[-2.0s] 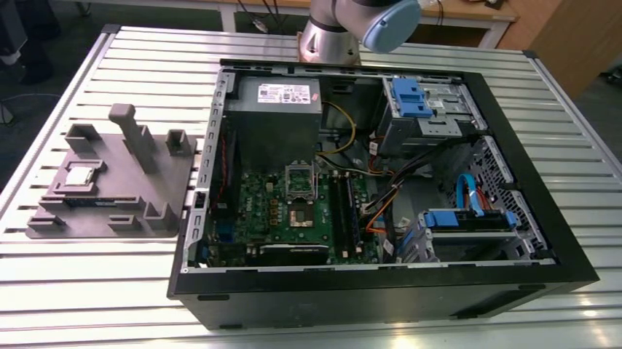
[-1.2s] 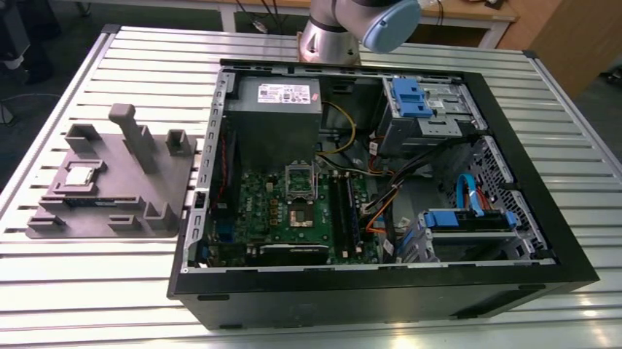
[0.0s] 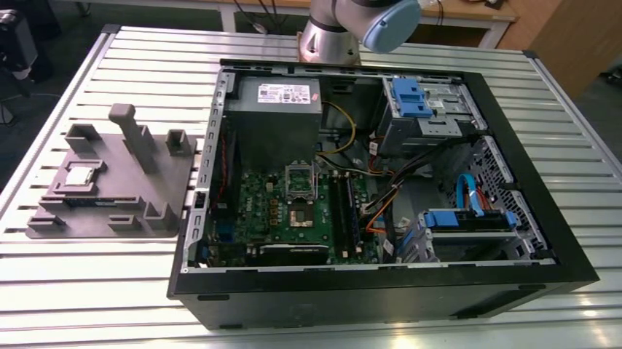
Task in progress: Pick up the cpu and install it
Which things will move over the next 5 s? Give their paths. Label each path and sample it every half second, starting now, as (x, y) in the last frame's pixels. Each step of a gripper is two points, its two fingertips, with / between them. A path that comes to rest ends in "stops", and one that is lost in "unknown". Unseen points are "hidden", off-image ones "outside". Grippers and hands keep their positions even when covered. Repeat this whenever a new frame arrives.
gripper: (36, 91)/outside (39, 94)/outside (42, 98)/outside (42, 98)/outside (42, 98)/(0, 99) (43, 99)/(1, 100) (43, 99)/(1, 100) (43, 100)/(1, 100) (46, 103)/(4, 104) (49, 108)/(8, 109) (53, 112)/(13, 113)

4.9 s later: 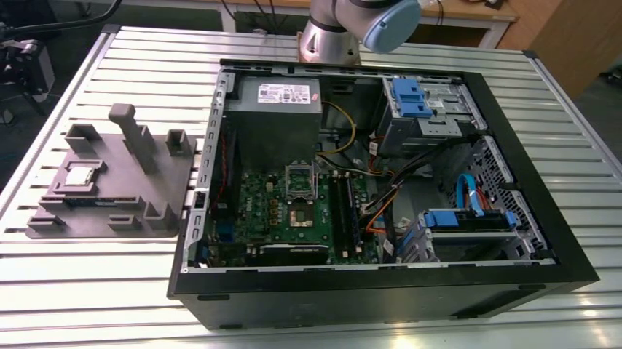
gripper: (52, 111)/(12, 112) (55, 115)/(15, 117) (57, 119)/(18, 120) (61, 121)/(22, 123) (64, 124)/(27, 126) (65, 125)/(28, 127) (65, 125)/(28, 127) (66, 126)/(29, 127) (68, 128)/(31, 130) (73, 131)/(36, 133) (75, 133)/(39, 135)

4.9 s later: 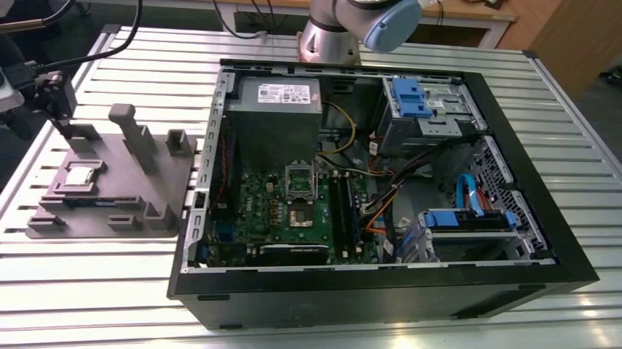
gripper: (75, 133)/(38, 135) (77, 137)/(41, 139) (79, 141)/(44, 143) (80, 141)/(44, 143) (80, 141)/(44, 143) (79, 143)/(44, 145) (81, 145)/(45, 147) (82, 148)/(48, 150) (85, 151)/(50, 152) stops

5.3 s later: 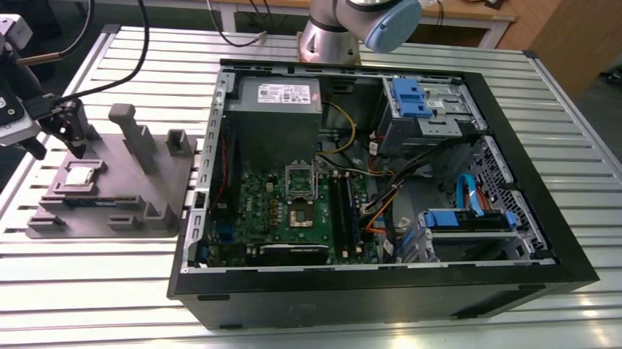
gripper: (85, 152)/(51, 153) (86, 153)/(52, 154) (88, 156)/(55, 157) (91, 159)/(58, 161) (94, 163)/(61, 164) (96, 166)/(64, 167) (98, 168)/(66, 170) stops

